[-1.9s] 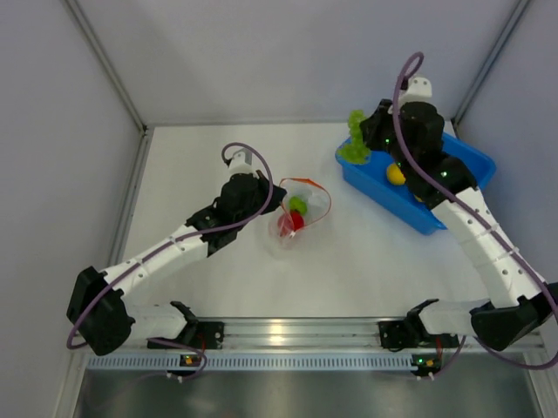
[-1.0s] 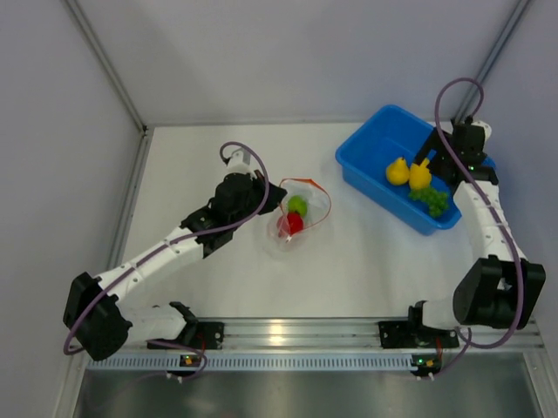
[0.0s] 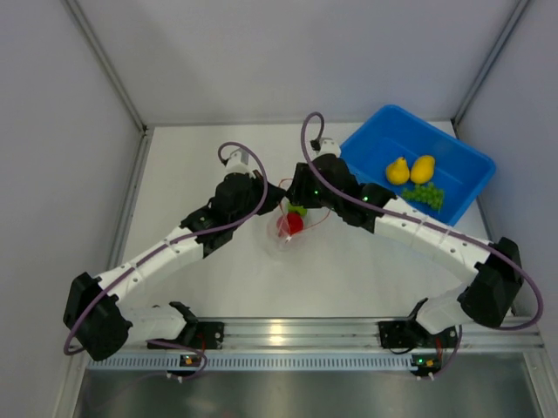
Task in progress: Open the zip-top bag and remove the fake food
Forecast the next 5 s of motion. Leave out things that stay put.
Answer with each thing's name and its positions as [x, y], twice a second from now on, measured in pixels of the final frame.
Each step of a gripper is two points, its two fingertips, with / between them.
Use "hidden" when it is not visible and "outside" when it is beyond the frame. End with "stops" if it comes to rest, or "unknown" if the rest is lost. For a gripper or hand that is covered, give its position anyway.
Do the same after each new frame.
clear zip-top bag with orange seal: [297, 216] [295, 216] [293, 216] [292, 218] [293, 218] [297, 219] [304, 220] stops
red apple: [290, 224] [290, 225] [287, 226] [283, 226] [286, 226] [296, 224] [303, 222] [308, 220] [302, 216] [295, 208] [354, 153]
round green fruit: [297, 206] hidden hidden hidden hidden hidden hidden hidden hidden [314, 219] [315, 215]
robot's right gripper: [287, 193]/[299, 193] [286, 211]/[298, 212] [281, 219]/[300, 221] [274, 218]/[298, 221] [276, 220]/[299, 222] [284, 216]/[307, 216] [293, 216]/[318, 213] [301, 214]/[326, 211] [282, 231]/[301, 219] [284, 218]/[302, 201] [341, 157]/[369, 149]

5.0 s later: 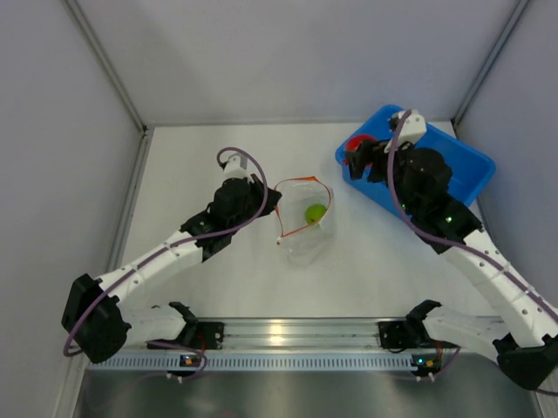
clear zip-top bag with orange seal: [306, 219] [306, 220] [306, 221] [307, 221] [310, 220] [314, 217] [313, 217] [313, 216] [312, 216] [313, 219] [316, 224]
red apple: [360, 148] [403, 151] [399, 162] [387, 181] hidden [392, 183] stops
round green fruit: [316, 214] [316, 215] [316, 215] [316, 216] [318, 215] [317, 215] [310, 212] [310, 212] [308, 215] [308, 225] [321, 237]
robot's left gripper: [279, 194]/[279, 194] [280, 196]/[280, 196] [281, 198]/[281, 198] [283, 196]/[283, 196] [288, 193]/[288, 193] [291, 188]/[291, 188] [296, 190]/[296, 190] [294, 191]/[294, 191] [293, 191]/[293, 191] [291, 197]/[291, 197] [289, 201]/[289, 201]
robot's right gripper: [349, 150]/[378, 145] [400, 140]/[426, 148] [392, 144]/[422, 152] [375, 139]/[397, 145] [319, 166]/[329, 165] [308, 199]/[314, 198] [301, 194]/[307, 194] [304, 201]/[311, 201] [306, 198]/[316, 197] [298, 207]/[311, 205] [301, 222]/[318, 218]

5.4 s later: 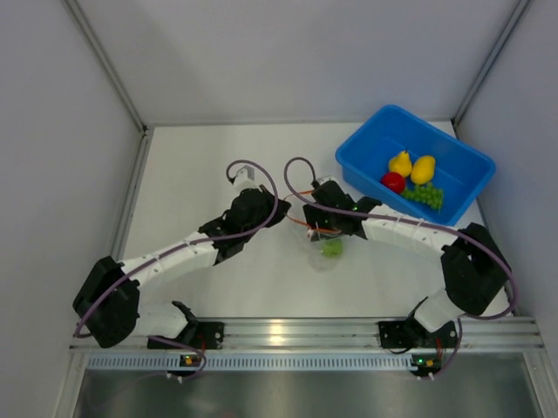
clear zip-top bag with orange seal: [320, 229] [327, 226] [324, 220] [315, 224] [314, 222] [315, 222] [322, 226] [326, 231] [304, 219] [269, 206] [232, 192]
round green fruit: [332, 248] [335, 244] [318, 235] [315, 231] [315, 227] [316, 226] [311, 212] [309, 184] hidden hidden [414, 203]
robot's left gripper: [288, 204]/[288, 204] [289, 202]/[289, 202] [288, 187]/[288, 187] [287, 197]/[287, 197] [290, 201]/[290, 201] [290, 202]/[290, 202] [290, 203]/[291, 203] [288, 207]/[289, 207] [270, 194]/[270, 194] [237, 180]/[237, 180] [207, 163]/[207, 163]
robot's right gripper: [312, 235]/[333, 230] [325, 230]/[338, 226] [321, 238]/[334, 233] [308, 235]/[327, 230] [304, 227]/[324, 222] [305, 226]/[323, 222] [306, 215]/[325, 210] [303, 188]/[322, 182] [389, 141]/[410, 146] [408, 166]/[437, 178] [389, 165]/[417, 176]

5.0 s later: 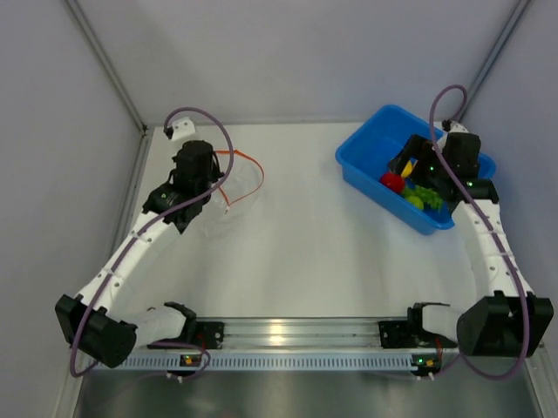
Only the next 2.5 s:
clear zip-top bag with orange seal: [232, 192] [241, 198] [247, 203] [248, 198] stops
robot's left gripper: [207, 163]/[207, 163] [235, 175]/[244, 173] [234, 164]/[263, 157] [175, 180]/[209, 172] [158, 213]/[194, 212] [163, 224]/[198, 223]
robot's right gripper: [389, 165]/[417, 176] [388, 177]/[414, 182] [401, 184]/[434, 191] [415, 191]/[454, 196] [423, 207]/[464, 211] [421, 216]/[461, 218]

